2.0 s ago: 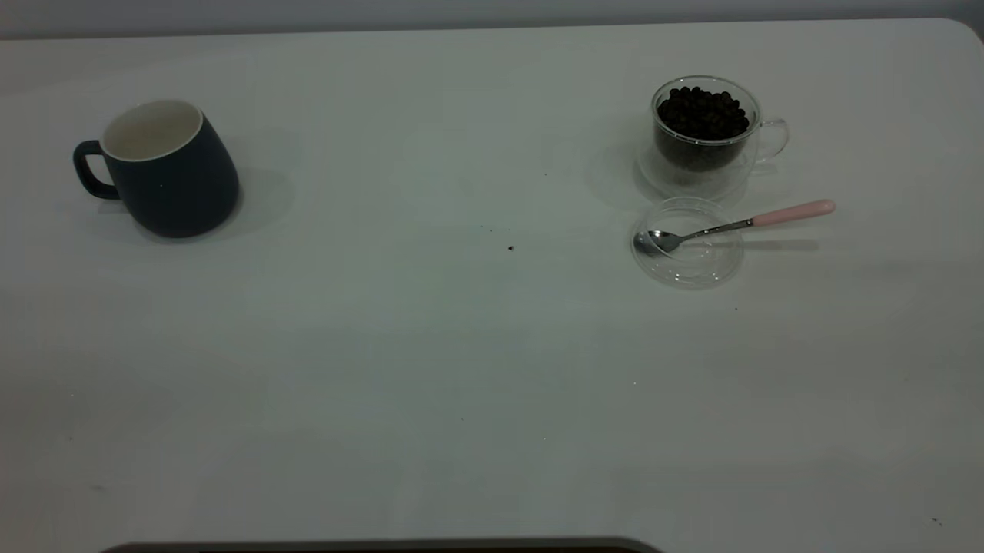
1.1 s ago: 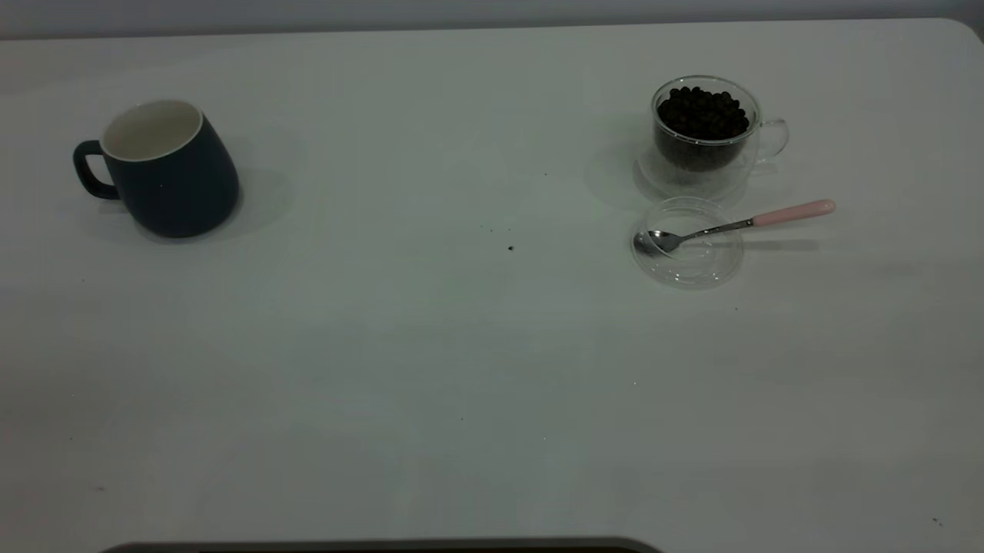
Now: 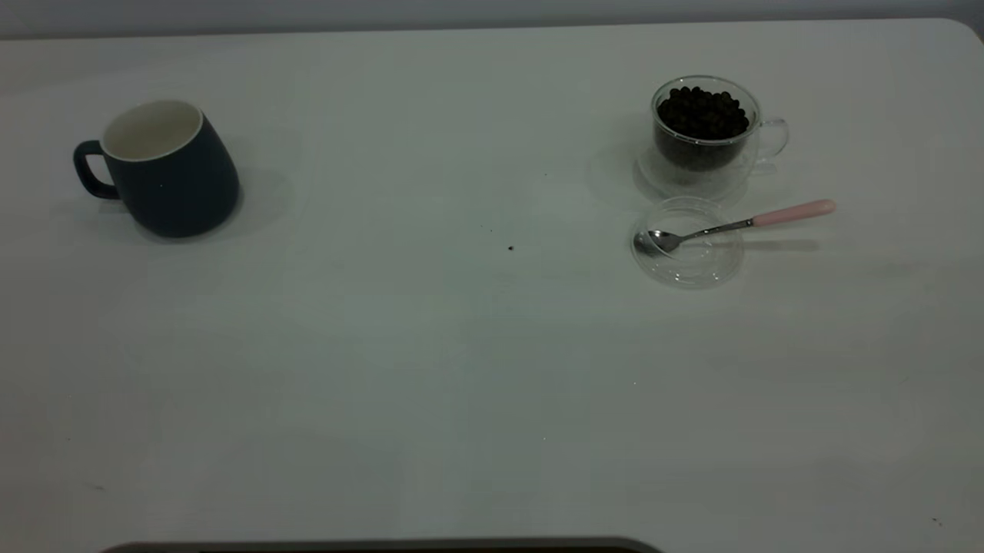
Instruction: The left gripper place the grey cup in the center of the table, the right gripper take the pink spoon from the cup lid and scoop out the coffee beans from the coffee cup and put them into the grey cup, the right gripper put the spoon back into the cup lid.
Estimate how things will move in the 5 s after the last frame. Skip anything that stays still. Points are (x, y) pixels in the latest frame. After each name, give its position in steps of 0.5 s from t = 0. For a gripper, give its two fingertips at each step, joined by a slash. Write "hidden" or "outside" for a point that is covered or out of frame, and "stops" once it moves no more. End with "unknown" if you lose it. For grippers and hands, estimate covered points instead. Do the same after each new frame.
dark grey mug: (165, 169) (165, 169) (165, 169) (165, 169) (165, 169) (190, 168) (263, 166) (335, 163) (375, 165) (407, 168) (414, 169)
robot's left gripper: outside outside outside outside (48, 105)/(47, 145) (79, 144)/(75, 186) (151, 128)/(141, 171) (271, 115)/(263, 159) (364, 116)/(360, 162) (273, 73)/(269, 116) outside

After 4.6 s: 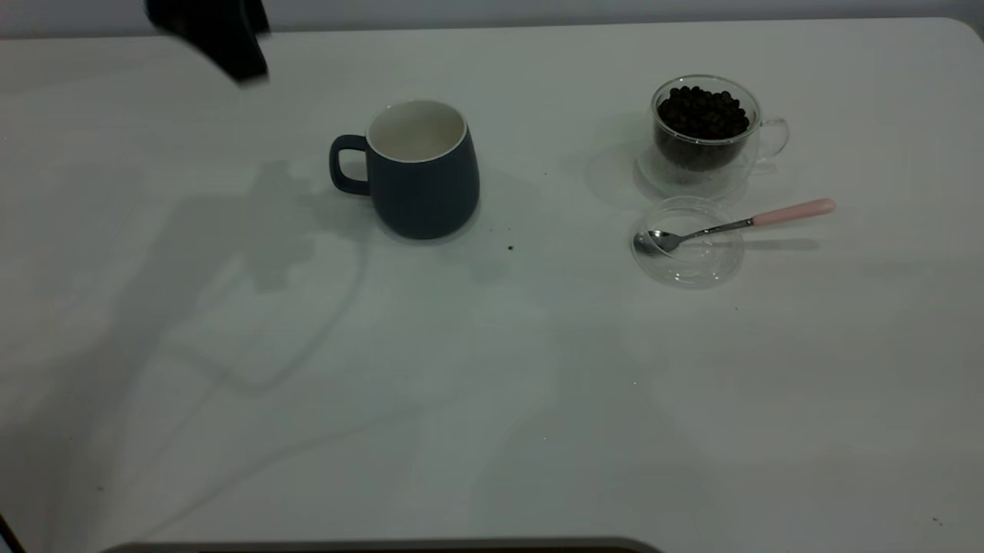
robot's left gripper: (258, 33)/(255, 76) outside outside outside outside outside outside stops
robot's right gripper: outside outside outside outside outside outside outside outside outside (945, 93)/outside (892, 135)/(938, 154)

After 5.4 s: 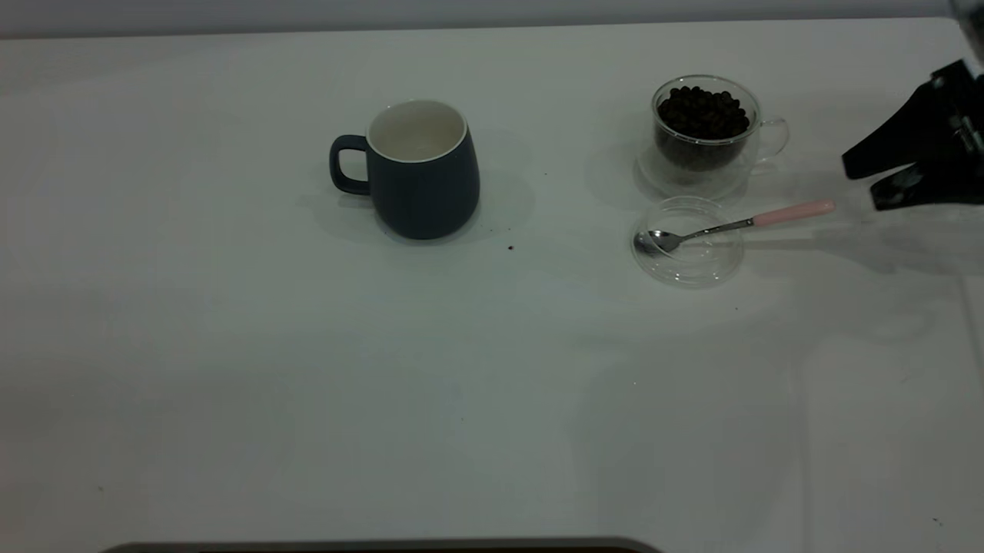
pink-handled spoon: (740, 224) (740, 224) (740, 224) (740, 214) (770, 149) (782, 106) (788, 70) (783, 78) (777, 95) (783, 95) (802, 75)
robot's right gripper: (851, 167)/(877, 198) (805, 190)/(826, 224) (765, 204)/(785, 233) (776, 210)/(779, 214) (825, 143)/(828, 147) (828, 14)/(831, 18) (832, 55)/(837, 58) (822, 73)/(826, 78) (812, 91)/(816, 97) (827, 84)/(831, 91) (842, 64)/(845, 72)

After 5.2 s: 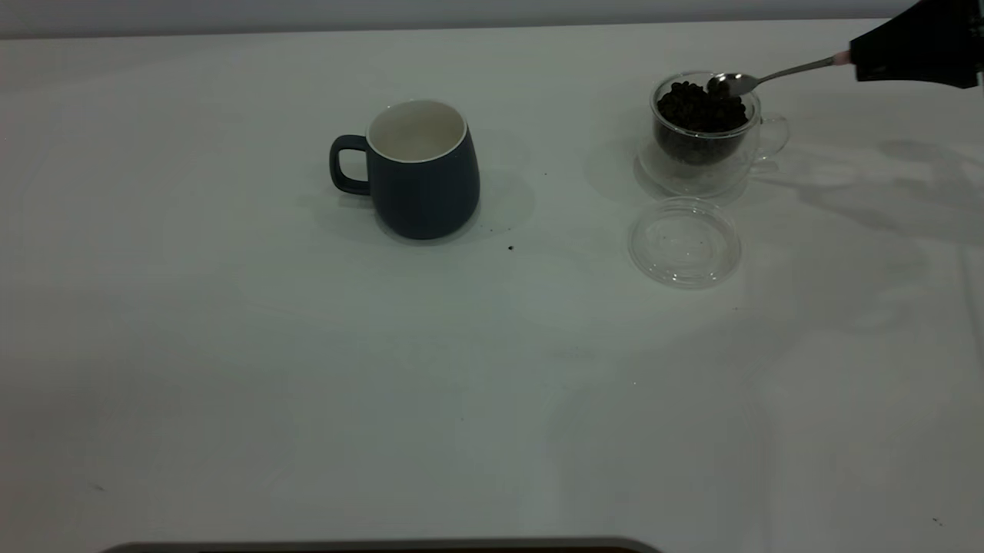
pink-handled spoon: (809, 66) (769, 47) (714, 38) (615, 62) (516, 86) (561, 86) (676, 85) (761, 184) (744, 224) (727, 224) (721, 228)
robot's right gripper: (859, 58)/(862, 67) (868, 31)/(870, 41) (731, 21)/(733, 31) (561, 58)/(566, 67) (525, 91)/(532, 95) (529, 35)/(535, 36) (746, 60)/(750, 65) (815, 170)/(820, 175) (790, 213)/(795, 218) (757, 228)/(764, 235) (751, 229)/(776, 250)

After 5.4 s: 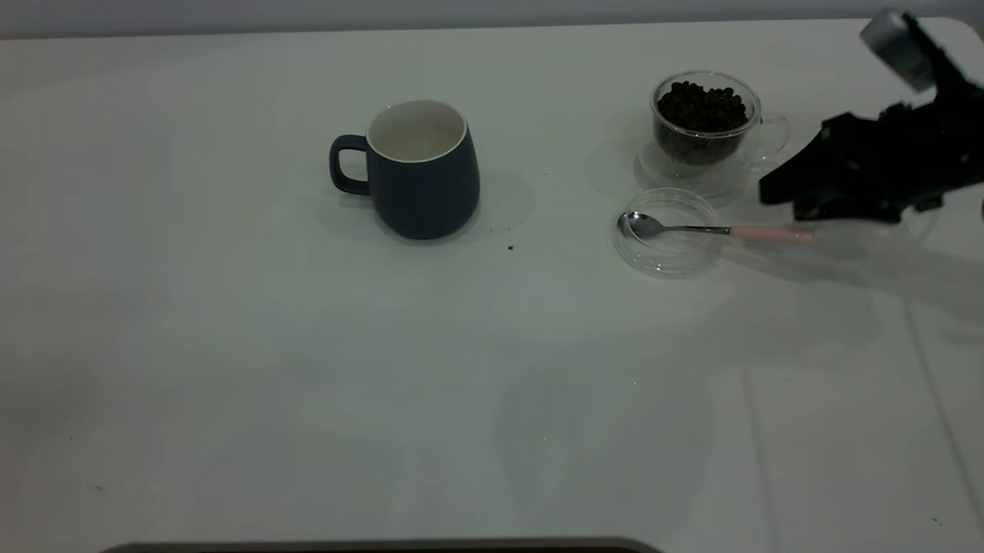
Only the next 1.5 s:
robot's right gripper: (765, 193)/(795, 211) (862, 95)/(914, 104) outside outside

